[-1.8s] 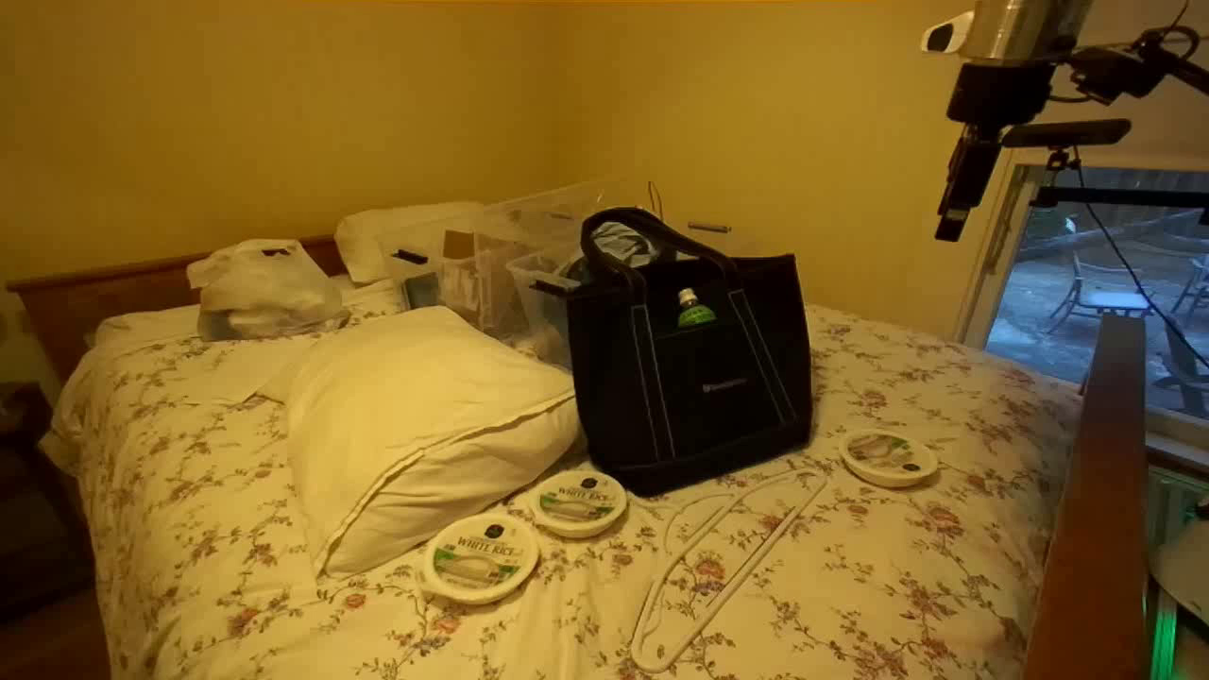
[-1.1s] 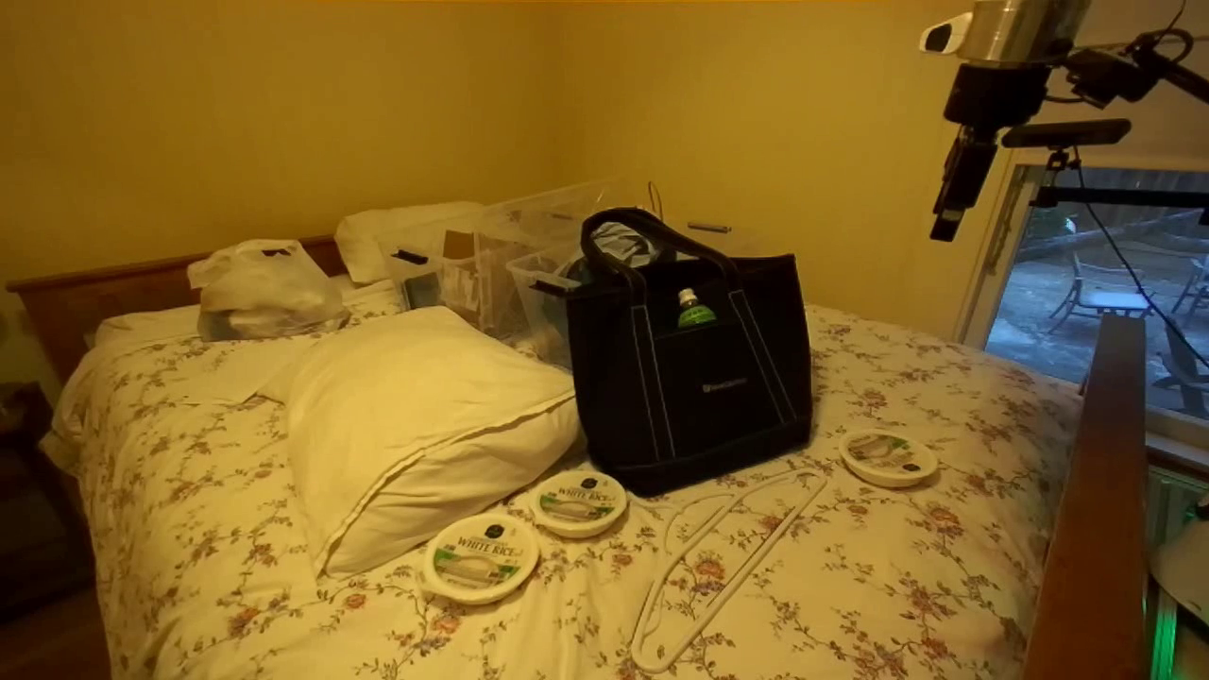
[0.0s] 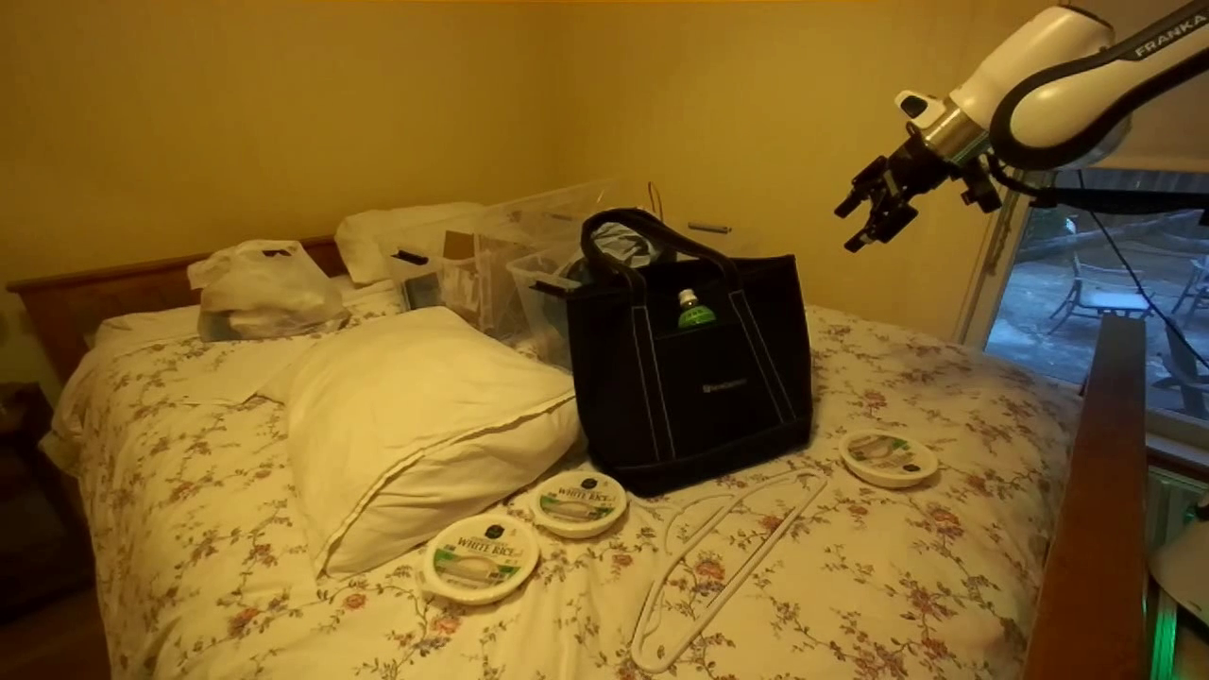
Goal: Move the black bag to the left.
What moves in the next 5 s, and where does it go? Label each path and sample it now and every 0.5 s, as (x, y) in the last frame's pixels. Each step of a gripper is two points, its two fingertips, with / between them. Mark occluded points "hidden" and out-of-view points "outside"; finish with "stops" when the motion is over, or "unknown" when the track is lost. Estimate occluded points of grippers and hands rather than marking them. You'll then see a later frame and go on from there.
black tote bag: (689, 363) (689, 363) (689, 363) (689, 363) (688, 363) (684, 361) (681, 356) (680, 344) (679, 335) (679, 334) (690, 335)
gripper: (840, 216)/(850, 248) (834, 215)/(842, 247) (810, 233)/(822, 264) (781, 248)/(794, 278) (756, 271)/(766, 289) (757, 273)/(759, 277) (761, 260)/(762, 263) (745, 207)/(745, 209) (746, 208)/(746, 210) (730, 198)/(728, 198) (766, 201)/(763, 199)

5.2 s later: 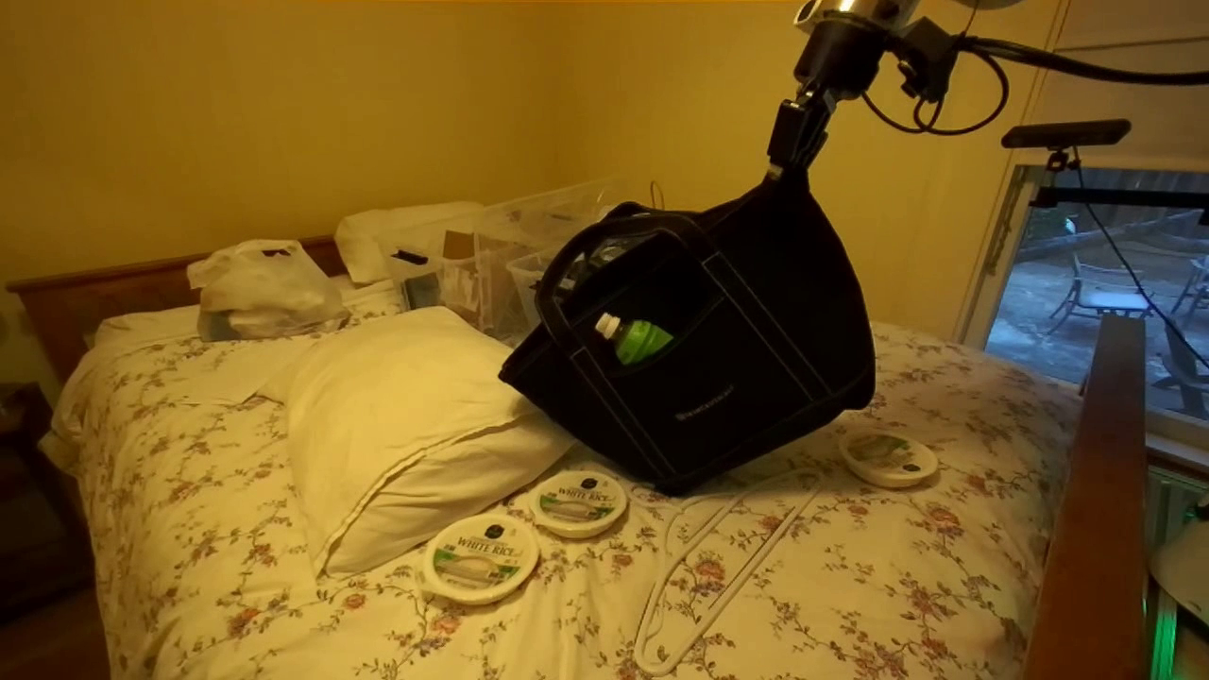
black tote bag: (695, 336) (694, 346) (693, 355) (679, 354) (617, 310) (554, 266) (555, 246) (514, 312) (460, 436) (448, 507) (441, 570)
gripper: (768, 203)/(766, 202) (767, 206)/(764, 205) (729, 183)/(724, 179) (702, 117)/(697, 113) (650, 53)/(648, 51) outside outside (474, 58)/(474, 59) (434, 175)/(436, 181) (442, 190)/(444, 196) (429, 275)/(435, 287)

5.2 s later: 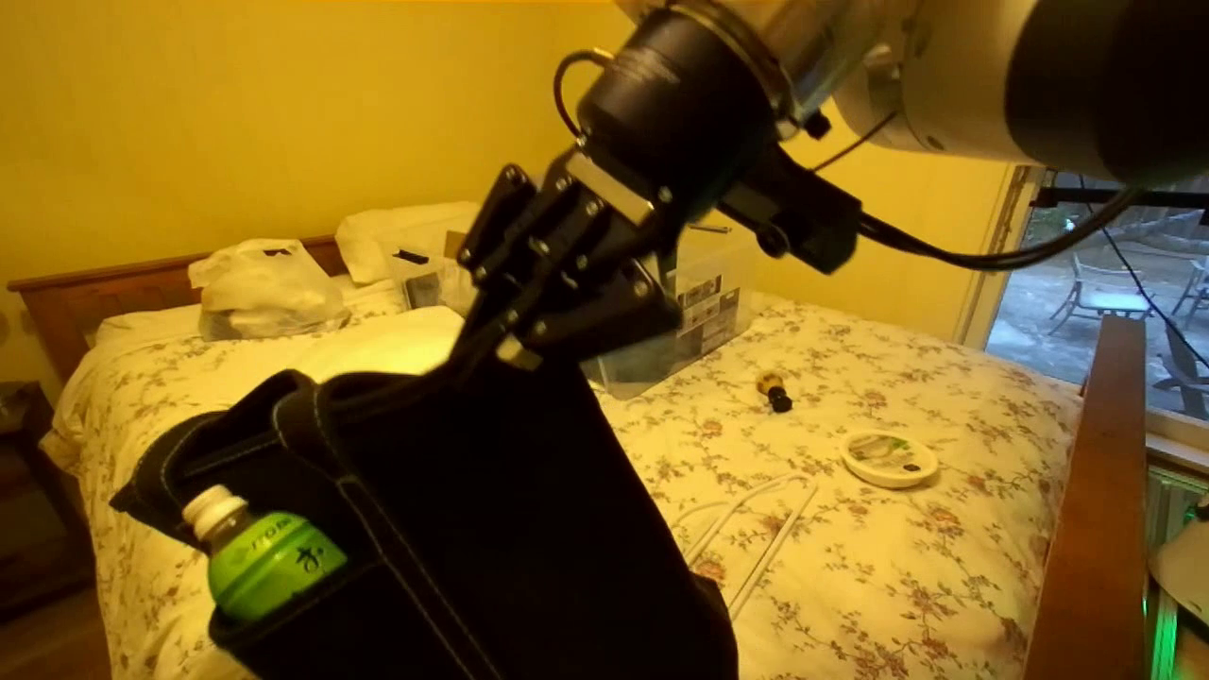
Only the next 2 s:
black tote bag: (438, 595) (486, 631) (548, 604) stops
gripper: (456, 372)/(465, 388) (634, 531)/(673, 589) (717, 331)/(758, 378) (823, 255)/(865, 281) (850, 258)/(887, 293)

